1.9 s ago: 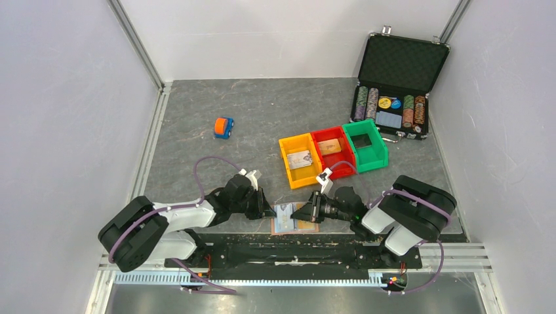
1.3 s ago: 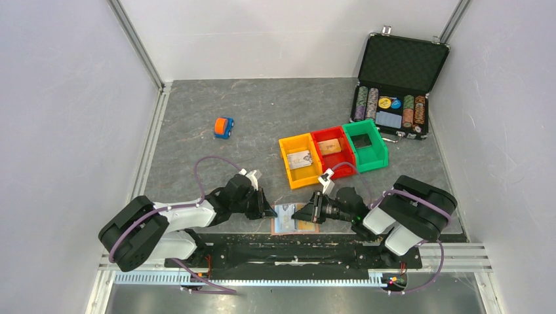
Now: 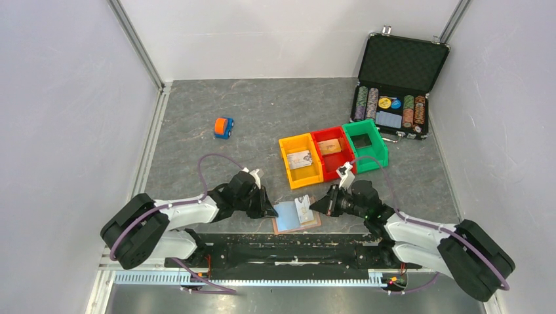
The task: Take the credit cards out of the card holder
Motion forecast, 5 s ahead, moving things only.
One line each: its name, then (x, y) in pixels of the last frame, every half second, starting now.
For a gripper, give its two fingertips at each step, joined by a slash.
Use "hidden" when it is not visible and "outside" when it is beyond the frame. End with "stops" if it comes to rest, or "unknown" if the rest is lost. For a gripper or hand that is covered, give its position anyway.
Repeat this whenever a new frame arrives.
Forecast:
white credit card: (304, 209) (303, 203) (301, 196) (300, 192) (298, 196) (294, 208) (294, 216) (293, 215) (296, 200) (302, 176) (303, 160)
robot's left gripper: (275, 215)/(277, 215) (264, 215)/(274, 213) (269, 201)/(283, 199) (290, 192)/(297, 191) (295, 196)/(295, 196) (289, 213)/(289, 213) (289, 216)/(289, 216) (289, 217)/(289, 217) (273, 195)/(288, 199) (242, 178)/(263, 183) (238, 178)/(260, 184)
robot's right gripper: (310, 207)/(310, 207) (310, 204)/(310, 204) (307, 192)/(307, 192) (308, 189)/(308, 189) (305, 198)/(306, 198) (299, 194)/(300, 188) (298, 204)/(299, 199) (297, 203)/(297, 203) (301, 188)/(301, 188) (312, 160)/(312, 160) (312, 151)/(312, 151)

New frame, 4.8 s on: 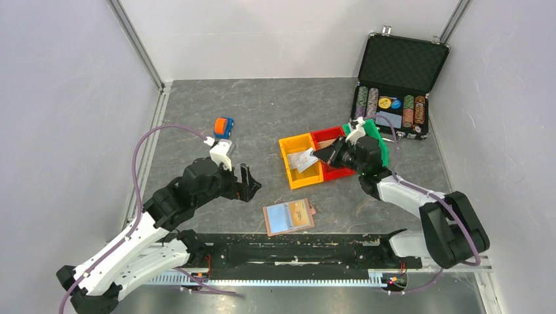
robot's left gripper: (238, 178)/(260, 184) (238, 178)/(260, 184) (238, 178)/(260, 184) (238, 178)/(260, 184) (238, 178)/(260, 184) (238, 178)/(260, 184) (238, 178)/(260, 184) (255, 196)/(271, 199) (271, 211)/(284, 211) (275, 210)/(287, 208) (279, 213)/(289, 210)
robot's right gripper: (314, 152)/(314, 152) (307, 151)/(307, 151) (306, 152)/(306, 152) (304, 152)/(304, 152) (302, 153)/(303, 153) (308, 144)/(310, 144) (305, 149)/(307, 149) (302, 182)/(304, 181) (299, 207)/(302, 206) (303, 210)/(307, 208) (304, 213)/(306, 212)

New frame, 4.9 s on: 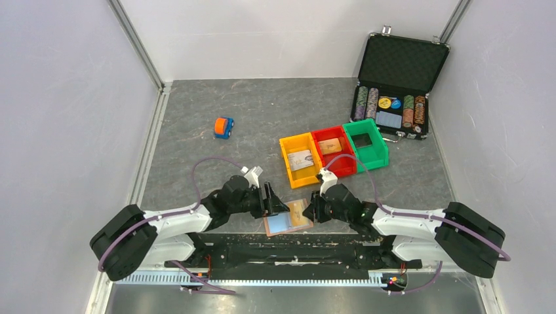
robot's left gripper: (278, 212)/(289, 209) (281, 217)/(292, 215) (283, 217)/(292, 215) (286, 214)/(296, 212) (288, 215)/(297, 214) (291, 216)/(294, 215) (292, 215)/(292, 215) (287, 216)/(287, 216) (285, 216)/(285, 216) stops

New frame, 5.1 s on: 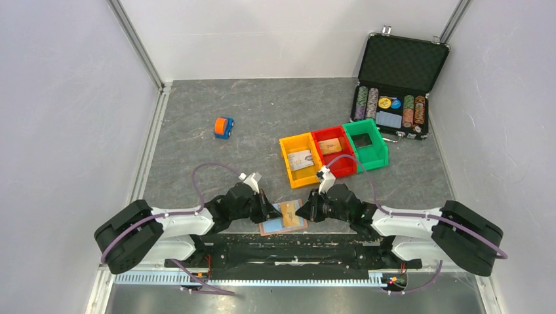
orange credit card: (289, 214) (291, 214) (291, 214) (291, 214) (290, 214) (290, 214) (289, 213) (286, 213) (285, 209) (284, 204) (283, 199)
robot's left gripper: (282, 215)/(282, 215) (281, 214)/(283, 214) (280, 216)/(284, 215) (282, 215)/(286, 214) (284, 214)/(286, 214) (286, 213)/(286, 213) (285, 213)/(285, 213) (281, 214)/(281, 214) (272, 208)/(272, 208) (272, 204)/(272, 204) (277, 200)/(277, 200)
robot's right gripper: (296, 212)/(297, 212) (296, 215)/(297, 215) (296, 211)/(297, 211) (297, 213)/(299, 212) (297, 212)/(298, 212) (296, 213)/(298, 212) (296, 212)/(297, 212) (296, 213)/(297, 213) (296, 212)/(298, 212) (285, 205)/(293, 201) (283, 203)/(285, 203)

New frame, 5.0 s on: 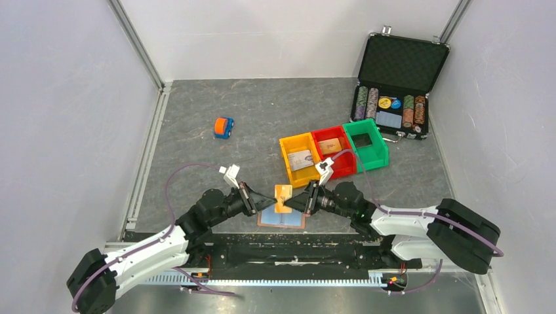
orange credit card: (283, 199) (285, 210) (286, 221) (285, 215) (284, 203) (281, 194) (282, 189) (292, 177) (311, 151) (330, 141) (335, 136)
robot's left gripper: (276, 200)/(276, 200) (269, 192)/(278, 194) (281, 207)/(286, 210) (285, 202)/(285, 202) (279, 193)/(279, 193) (273, 185)/(273, 185) (273, 182)/(273, 182) (265, 185)/(275, 180) (248, 176)/(268, 178) (233, 174)/(256, 181) (232, 175)/(255, 181)
robot's right gripper: (284, 203)/(285, 203) (289, 211)/(289, 211) (289, 222)/(289, 222) (290, 217)/(291, 210) (297, 209)/(300, 205) (297, 201)/(298, 200) (292, 196)/(292, 196) (302, 185)/(302, 185) (321, 154)/(321, 154) (337, 143)/(337, 143) (346, 138)/(346, 138)

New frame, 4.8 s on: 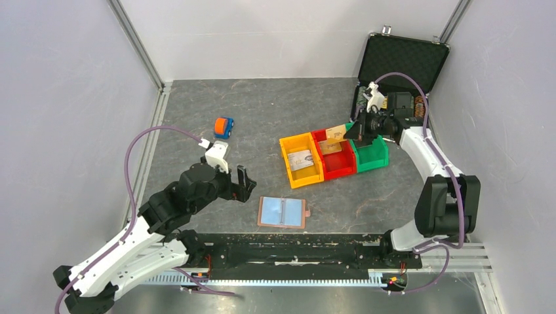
orange credit card: (336, 134) (333, 143) stops
robot's left gripper: (232, 175)/(255, 181) (232, 175)/(255, 181) (232, 175)/(254, 181) (231, 175)/(254, 181) (231, 174)/(253, 181) (232, 176)/(255, 182) (245, 196)/(265, 200) (259, 215)/(271, 216) (268, 218)/(274, 218) (270, 218)/(273, 218) (272, 220)/(272, 220)
robot's right gripper: (345, 136)/(345, 136) (346, 143)/(346, 143) (337, 146)/(337, 146) (336, 145)/(337, 145) (338, 136)/(341, 136) (339, 128)/(345, 129) (320, 181)/(328, 181) (301, 208)/(312, 205) (289, 212)/(303, 209) stops

